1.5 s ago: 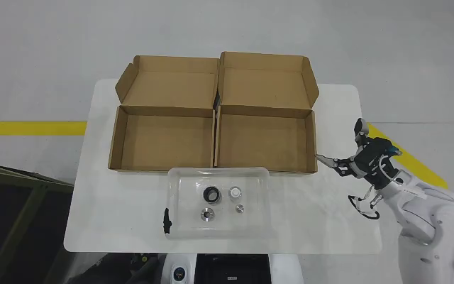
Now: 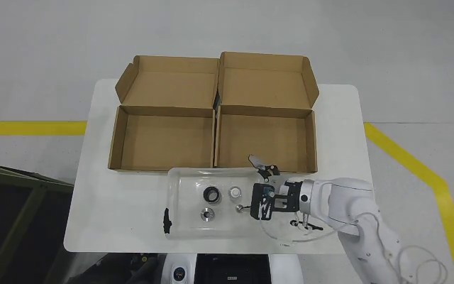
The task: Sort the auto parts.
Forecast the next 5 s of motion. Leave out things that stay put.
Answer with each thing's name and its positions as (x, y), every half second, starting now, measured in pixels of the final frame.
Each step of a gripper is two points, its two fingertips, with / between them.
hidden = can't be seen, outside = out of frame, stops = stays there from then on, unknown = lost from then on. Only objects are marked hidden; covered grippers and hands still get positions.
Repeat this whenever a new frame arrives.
small white bottle: (235, 193) (235, 193) (235, 193) (235, 193) (232, 192) (228, 191) (224, 190) (224, 180) (235, 157) (241, 141) (238, 132)
robot's right gripper: (242, 212)/(249, 159) (233, 221)/(233, 170) (232, 226)/(231, 176) (232, 220)/(232, 175) (230, 205)/(230, 184) (228, 201)/(228, 186) (223, 202)/(222, 184) (218, 194)/(218, 174) (232, 164)/(235, 143) (236, 149)/(240, 130) (233, 138)/(237, 123)

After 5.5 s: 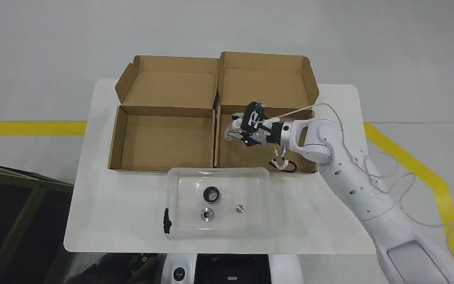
robot's right gripper: (228, 133)/(232, 120) (227, 130)/(233, 117) (228, 137)/(245, 96) (228, 174)/(239, 121) (234, 214)/(235, 157) (235, 220)/(234, 168) (238, 226)/(233, 178) (241, 227)/(234, 181) (240, 224)/(232, 185) (238, 217)/(233, 196) (233, 208)/(232, 204)

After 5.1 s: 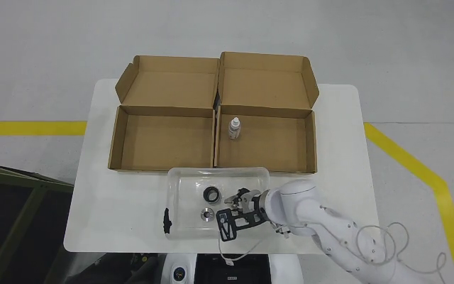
small metal fitting: (234, 206) (222, 199) (221, 187) (229, 173) hidden hidden hidden hidden hidden hidden hidden
robot's right gripper: (231, 207)/(230, 203) (220, 202)/(219, 197) (219, 190)/(218, 185) (226, 178)/(225, 173) (239, 153)/(240, 148) (250, 139)/(251, 135) (247, 142)/(248, 138) (248, 140)/(249, 136) (247, 145)/(248, 132) (246, 145)/(248, 124) (239, 161)/(243, 135)

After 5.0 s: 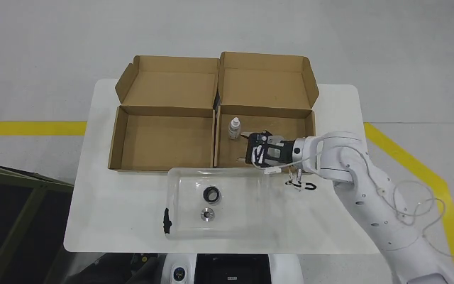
black cylindrical sleeve: (211, 195) (211, 195) (211, 195) (211, 195) (211, 195) hidden (211, 195) (209, 194) (203, 191) (197, 187) (193, 179)
robot's right gripper: (239, 161)/(243, 135) (223, 201)/(229, 148) (211, 223)/(210, 171) (208, 227)/(206, 177) (208, 215)/(208, 176) (206, 208)/(207, 179) (207, 207)/(208, 179) (206, 206)/(206, 184) (199, 207)/(199, 185) (193, 200)/(193, 177) (188, 192)/(188, 166)

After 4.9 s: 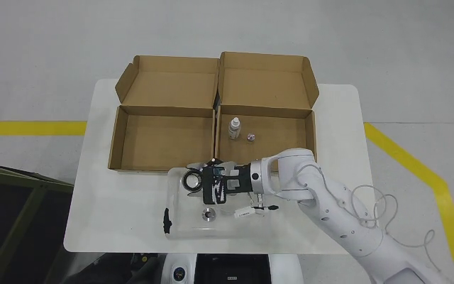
black cylindrical sleeve: (193, 181) (191, 173) (187, 153) (184, 141) hidden hidden hidden hidden (198, 131) stops
robot's right gripper: (189, 194)/(189, 169) (186, 186)/(186, 161) (181, 166)/(183, 143) (179, 146)/(183, 125) (184, 138)/(189, 119) (188, 138)/(192, 120) (189, 141)/(195, 115) (177, 152)/(180, 120) (178, 183)/(179, 144) (193, 213)/(191, 171) (202, 222)/(199, 184)

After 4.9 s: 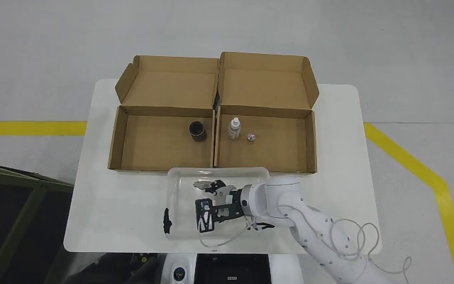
silver metal ring: hidden hidden (209, 214) (207, 212) (202, 207) (198, 198) (200, 183) (200, 169) (197, 156) (190, 148) hidden
robot's right gripper: (201, 221)/(198, 183) (205, 227)/(201, 189) (208, 230)/(203, 196) (205, 219)/(203, 206) (199, 215)/(197, 203) (193, 207)/(191, 193) (195, 191)/(195, 176) (198, 177)/(200, 161) (192, 163)/(194, 148) (180, 154)/(182, 141) (180, 146)/(181, 133)

